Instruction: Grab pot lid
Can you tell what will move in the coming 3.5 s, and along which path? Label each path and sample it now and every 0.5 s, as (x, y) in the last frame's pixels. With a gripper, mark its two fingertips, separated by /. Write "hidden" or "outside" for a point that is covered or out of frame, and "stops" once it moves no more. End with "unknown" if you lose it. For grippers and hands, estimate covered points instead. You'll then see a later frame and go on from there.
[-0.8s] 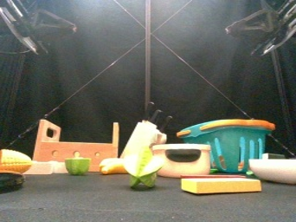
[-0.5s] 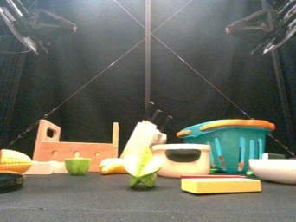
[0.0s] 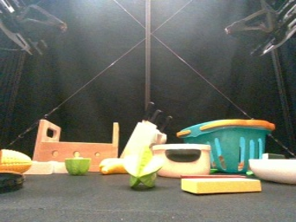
black pot lid: (5, 182) (5, 182) (5, 182) (5, 182) (5, 182) (6, 182) (7, 183) (9, 152)
left gripper: (65, 28)/(31, 54) (41, 41)/(22, 63) outside outside outside outside outside (1, 125)/(0, 121)
right gripper: (226, 31)/(261, 55) (225, 36)/(261, 58) (225, 43)/(261, 63) (224, 50)/(262, 68) (224, 54)/(262, 71) (224, 55)/(262, 72) stops

